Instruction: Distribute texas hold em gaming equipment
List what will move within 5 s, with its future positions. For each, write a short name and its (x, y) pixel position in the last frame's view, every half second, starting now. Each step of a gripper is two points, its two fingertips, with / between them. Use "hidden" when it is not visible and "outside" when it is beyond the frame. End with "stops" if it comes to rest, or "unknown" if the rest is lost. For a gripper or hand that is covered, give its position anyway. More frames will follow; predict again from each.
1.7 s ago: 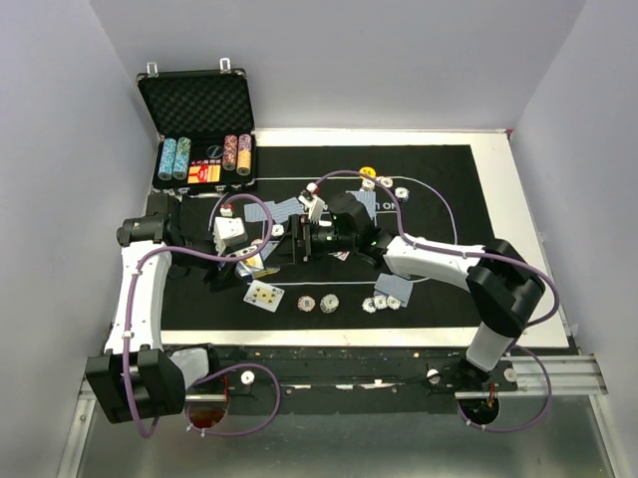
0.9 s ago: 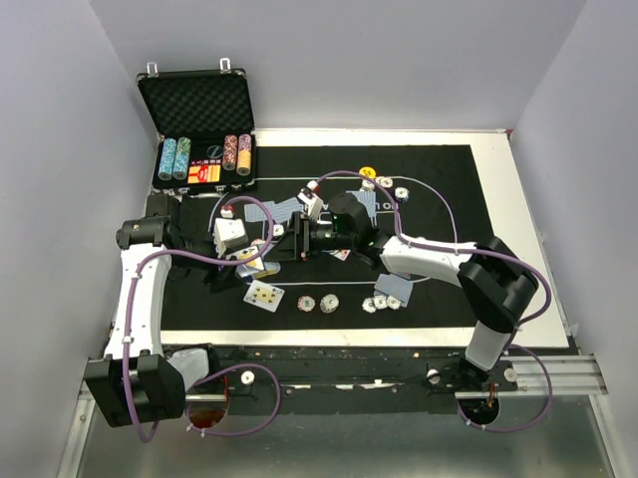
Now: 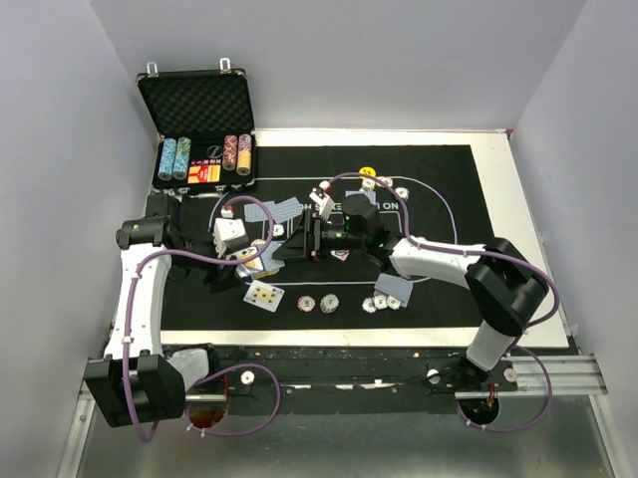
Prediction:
blue-backed face card: (268, 257) (271, 256) (274, 255) (277, 254) (282, 250) (290, 242) (340, 214) (338, 239) hidden hidden hidden
right gripper: (273, 257)/(275, 252) (277, 255)/(279, 251) (281, 253)/(282, 250) (285, 252)/(286, 249) (292, 250)/(293, 247) (302, 242)/(303, 239) (345, 217)/(345, 213) (338, 242)/(335, 238) (334, 262)/(329, 259) (335, 268)/(330, 265) (337, 268)/(331, 265)

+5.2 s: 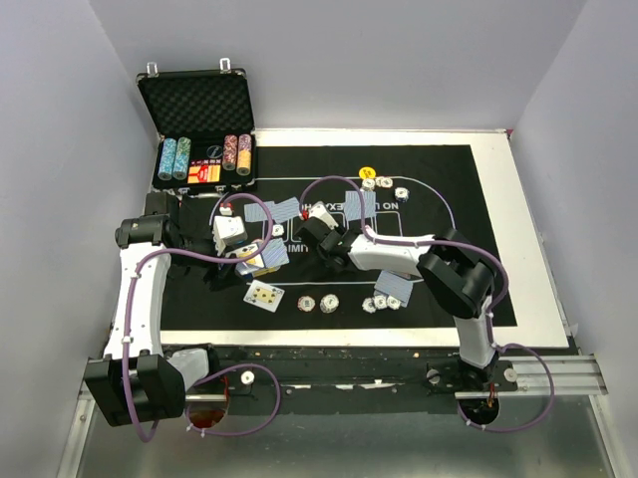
blue-backed playing card: (269, 255) (269, 255) (269, 254) (269, 253) (271, 253) (281, 252) (282, 252) (296, 246) (327, 229) (369, 228) (359, 241)
right gripper: (338, 268)/(332, 265) (329, 245)/(326, 223) (307, 239)/(309, 208) (284, 251)/(288, 228) (272, 257)/(277, 244) (284, 255)/(285, 252) (290, 254)/(291, 251) (305, 250)/(306, 247) (334, 233)/(335, 230) (374, 230)/(375, 227) (364, 243)/(365, 240)

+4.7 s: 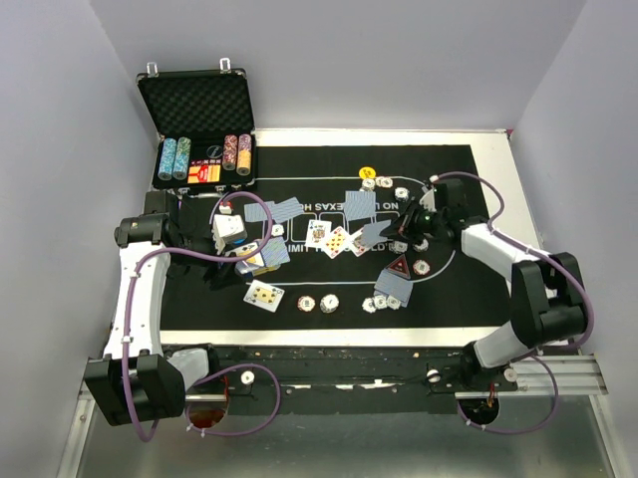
blue-backed playing card: (376, 233) (348, 246) (325, 257) (319, 259) stops
blue-backed playing card: (271, 253) (271, 253) (271, 253) (271, 253) (271, 253) (271, 253) (271, 253) (273, 252) (281, 249) (285, 249) (294, 247)
right gripper: (381, 235)/(382, 232) (353, 248)/(354, 245) (330, 258)/(331, 255) (327, 259)/(329, 255) (325, 261)/(331, 248) (303, 259)/(309, 246) (281, 257)/(287, 243) (268, 257)/(272, 249) (282, 252)/(284, 248) (291, 250)/(292, 247) (304, 247)/(305, 244)

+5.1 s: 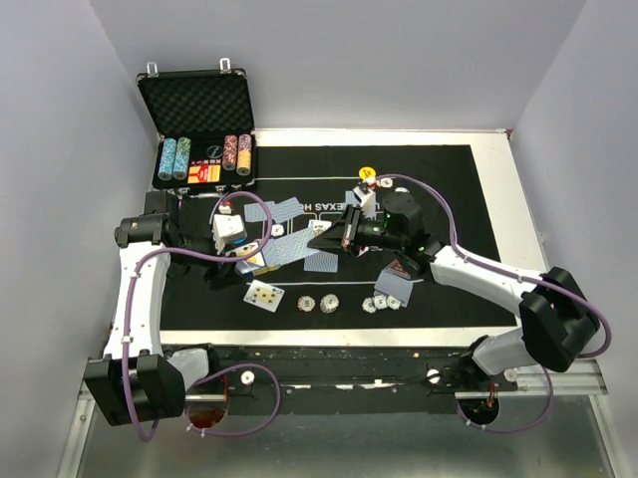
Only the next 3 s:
blue and yellow card deck box: (252, 259) (251, 261) (250, 263) (247, 271) (243, 288) (239, 304) (239, 304)
blue-backed playing card: (296, 246) (309, 253) (321, 260) (327, 263) stops
blue-backed playing card: (268, 254) (265, 256) (262, 257) (259, 265) (259, 275) stops
left gripper: (247, 274)/(240, 250) (246, 277)/(239, 252) (246, 280)/(238, 254) (243, 286)/(236, 261) (240, 291)/(234, 265) (227, 280)/(222, 252) (201, 255)/(195, 225)
right gripper: (307, 246)/(308, 243) (319, 253)/(320, 250) (330, 260)/(331, 257) (335, 262)/(339, 253) (340, 257)/(340, 242) (366, 244)/(353, 229) (410, 228)/(398, 213)

